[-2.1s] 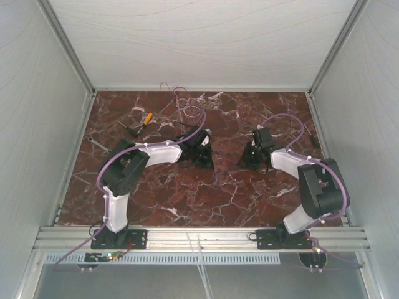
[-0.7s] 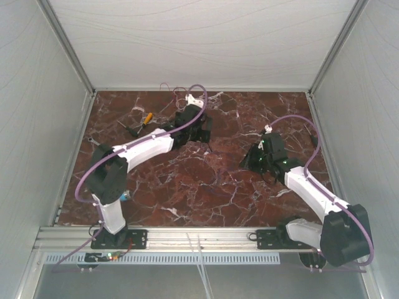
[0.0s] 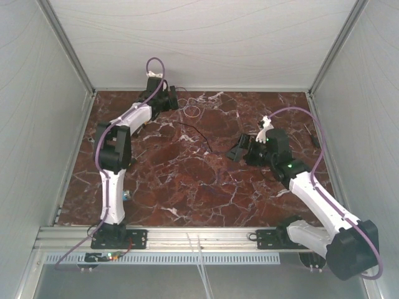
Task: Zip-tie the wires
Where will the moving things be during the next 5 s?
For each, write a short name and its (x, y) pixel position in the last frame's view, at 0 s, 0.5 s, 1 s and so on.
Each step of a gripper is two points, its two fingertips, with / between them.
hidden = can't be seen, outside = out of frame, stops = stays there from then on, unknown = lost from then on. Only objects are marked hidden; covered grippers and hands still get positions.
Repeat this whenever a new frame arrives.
purple wire: (180, 101) (180, 101) (180, 101) (178, 105) (176, 109) (176, 103) (174, 86) (171, 59) (169, 40) (167, 41) (165, 45)
red wire: (171, 98) (171, 98) (171, 98) (171, 100) (171, 102) (171, 102) (172, 102) (174, 103) (175, 107) stops
white wire: (189, 107) (189, 107) (189, 107) (189, 112) (188, 117) (188, 118) (185, 115) (178, 114) (170, 123) stops
left gripper: (177, 109)/(175, 93) (175, 107)/(173, 97) (173, 104)/(172, 102) (173, 112)/(173, 110) (173, 119)/(174, 118) (174, 109)/(175, 107) (174, 88)/(175, 86) (171, 57)/(172, 55) (165, 33)/(166, 31) (154, 20)/(154, 17) (153, 28)/(153, 25)
right gripper: (226, 156)/(236, 145) (226, 150)/(237, 140) (226, 144)/(238, 135) (228, 146)/(240, 137) (230, 147)/(243, 140) (232, 147)/(245, 140) (232, 146)/(245, 139) (219, 140)/(234, 131) (191, 129)/(208, 114) (180, 110)/(197, 96) (188, 113)/(193, 109)

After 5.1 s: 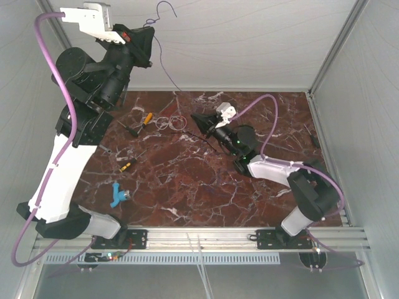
purple wire: (165, 46) (186, 86) (207, 127) (219, 151) (221, 158) (222, 160) (225, 160) stops
left gripper: (153, 30)/(153, 27) (174, 62)/(174, 59) (195, 93)/(196, 91) (208, 115)/(209, 114) (213, 128)/(214, 127) (216, 133)/(217, 132) (221, 134)/(222, 121) (218, 123)/(222, 104) (204, 115)/(208, 98) (188, 109)/(191, 95) (176, 104)/(178, 96)
right gripper: (191, 116)/(193, 114) (208, 148)/(209, 146) (225, 181)/(226, 179) (233, 202)/(234, 200) (234, 210)/(234, 208) (232, 211)/(232, 209) (231, 206)/(234, 200) (228, 191)/(236, 178) (225, 187)/(234, 172) (223, 187)/(231, 172) (222, 188)/(229, 172)

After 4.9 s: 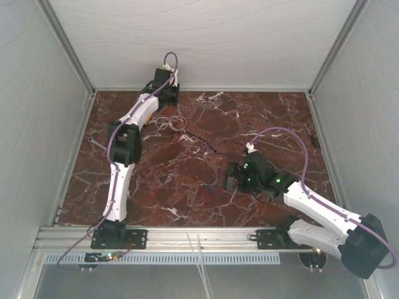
red wire: (175, 107) (174, 107) (171, 103) (161, 79) (173, 64) (193, 89) (209, 121) (213, 123) (215, 123) (216, 121) (217, 120)
left gripper: (176, 105)/(178, 93) (175, 104)/(177, 100) (172, 100)/(173, 98) (163, 73)/(164, 72) (167, 48)/(168, 46) (187, 71)/(187, 68) (206, 105)/(207, 103) (211, 107)/(211, 105) (214, 106)/(215, 104) (216, 104)/(216, 102) (216, 103)/(216, 101)
right gripper: (222, 188)/(229, 172) (223, 188)/(230, 172) (223, 187)/(231, 172) (224, 186)/(233, 171) (225, 172)/(241, 161) (220, 156)/(239, 143) (212, 145)/(230, 128) (207, 140)/(223, 129) (200, 141)/(212, 134) (197, 146)/(203, 141) (203, 146)/(204, 143)

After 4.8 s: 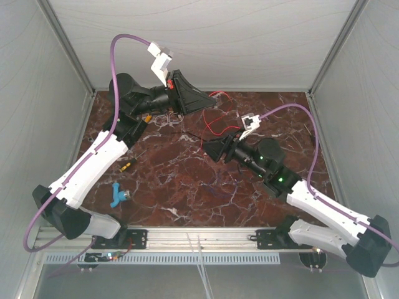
red wire: (217, 120) (218, 120) (219, 120) (220, 120) (224, 133) (226, 146) (226, 154) (221, 161) (220, 165) stops
left gripper: (216, 103)/(216, 101) (216, 104)/(216, 101) (216, 104)/(216, 101) (216, 104)/(216, 102) (214, 110)/(215, 108) (213, 117)/(214, 116) (207, 127)/(208, 126) (206, 134)/(208, 132) (206, 136)/(208, 134) (206, 142)/(217, 122) (201, 140)/(214, 113)
right gripper: (201, 146)/(203, 143) (204, 147)/(206, 144) (207, 148)/(209, 146) (210, 149)/(211, 147) (223, 173)/(224, 172) (235, 196)/(235, 194) (233, 199)/(233, 197) (233, 200)/(233, 198) (233, 205)/(233, 203) (232, 207)/(232, 205) (229, 203)/(232, 198)

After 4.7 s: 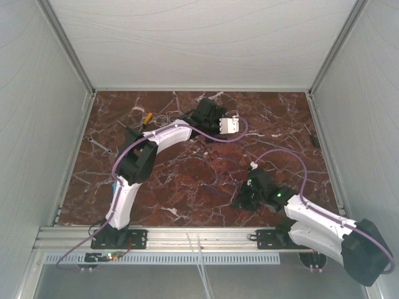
white wire: (168, 118) (168, 118) (168, 118) (168, 118) (168, 118) (168, 118) (167, 119) (172, 120) (181, 121) (188, 138) (193, 161)
left gripper: (207, 143)/(222, 114) (196, 137)/(207, 112) (185, 132)/(192, 109) (174, 127)/(177, 107) (172, 129)/(175, 113) (171, 123)/(173, 116) (168, 123)/(170, 121) (170, 117)/(171, 115) (173, 111)/(174, 109) (179, 126)/(179, 124) (186, 147)/(186, 145)
right gripper: (231, 207)/(232, 204) (228, 200)/(231, 193) (225, 193)/(231, 181) (222, 186)/(230, 170) (222, 189)/(229, 172) (221, 191)/(228, 174) (220, 191)/(228, 174) (221, 184)/(232, 170) (224, 171)/(241, 161) (216, 168)/(230, 152) (201, 163)/(212, 142)

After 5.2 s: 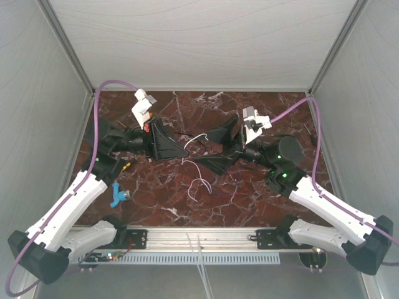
white wire: (196, 170) (198, 171) (200, 172) (224, 187) (235, 200) (233, 194) (231, 176) (226, 168) (226, 170) (226, 172) (227, 178)
left gripper: (189, 155)/(189, 153) (190, 158)/(186, 147) (190, 161)/(184, 141) (188, 170)/(180, 157) (186, 178)/(178, 169) (183, 175)/(174, 164) (181, 169)/(173, 153) (181, 167)/(175, 148) (184, 160)/(179, 140) (186, 152)/(183, 132) (191, 142)/(188, 129)
right gripper: (194, 159)/(206, 136) (188, 153)/(195, 140) (181, 147)/(183, 144) (207, 164)/(208, 161) (225, 181)/(225, 179) (220, 170)/(220, 168) (215, 153)/(216, 151) (209, 145)/(210, 144) (211, 144)/(212, 142) (213, 143)/(214, 141) (216, 132)/(222, 125)

